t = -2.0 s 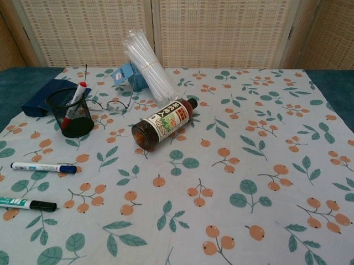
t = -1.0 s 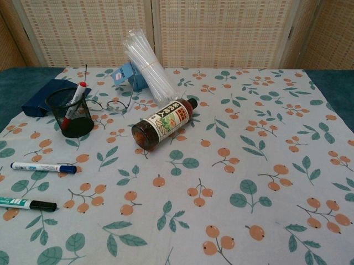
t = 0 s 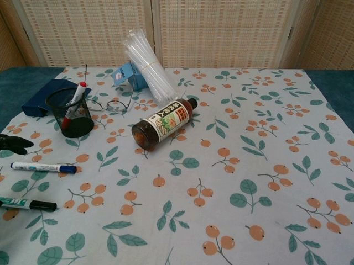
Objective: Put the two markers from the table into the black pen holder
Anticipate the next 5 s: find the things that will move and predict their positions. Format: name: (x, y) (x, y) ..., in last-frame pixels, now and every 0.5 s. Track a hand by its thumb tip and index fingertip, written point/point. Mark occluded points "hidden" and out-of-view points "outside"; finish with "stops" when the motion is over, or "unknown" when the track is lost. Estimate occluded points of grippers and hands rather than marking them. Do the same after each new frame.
green marker with black cap: (25, 204) (25, 204) (25, 204) (25, 205) (21, 207) (16, 202) (7, 166) (15, 55) (59, 42) (70, 60) (78, 79)
five-fingered robot hand: (1, 203)/(33, 145) (36, 216)/(59, 178) (34, 220)/(52, 188) (30, 217)/(47, 190) (29, 211)/(41, 193) (24, 204)/(34, 189) (8, 172)/(10, 164) outside (60, 29)/(62, 24) (70, 51)/(67, 43) (78, 72)/(75, 65)

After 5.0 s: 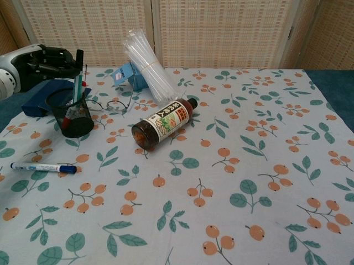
green marker with black cap: (78, 79) (72, 105) stops
white marker with blue cap: (44, 168) (44, 168) (44, 168) (44, 168) (44, 168) (44, 168) (43, 163) (32, 157) (36, 91) (60, 45) (68, 67)
five-fingered robot hand: (78, 72)/(75, 65) (78, 80)/(91, 54) (25, 138)/(42, 113) (49, 168)/(65, 147) (63, 172)/(75, 158) (56, 173)/(67, 162) (51, 169)/(57, 165) (42, 163)/(49, 153) (44, 94)/(51, 85) (61, 43)/(68, 38) (70, 64)/(74, 59)

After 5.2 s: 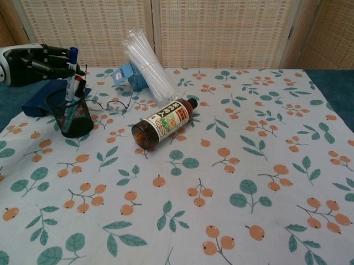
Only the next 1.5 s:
white marker with blue cap: (71, 76) (73, 88) (75, 101) (75, 101)
five-fingered robot hand: (73, 73)/(77, 67) (65, 79)/(76, 67) (51, 83)/(71, 63) outside

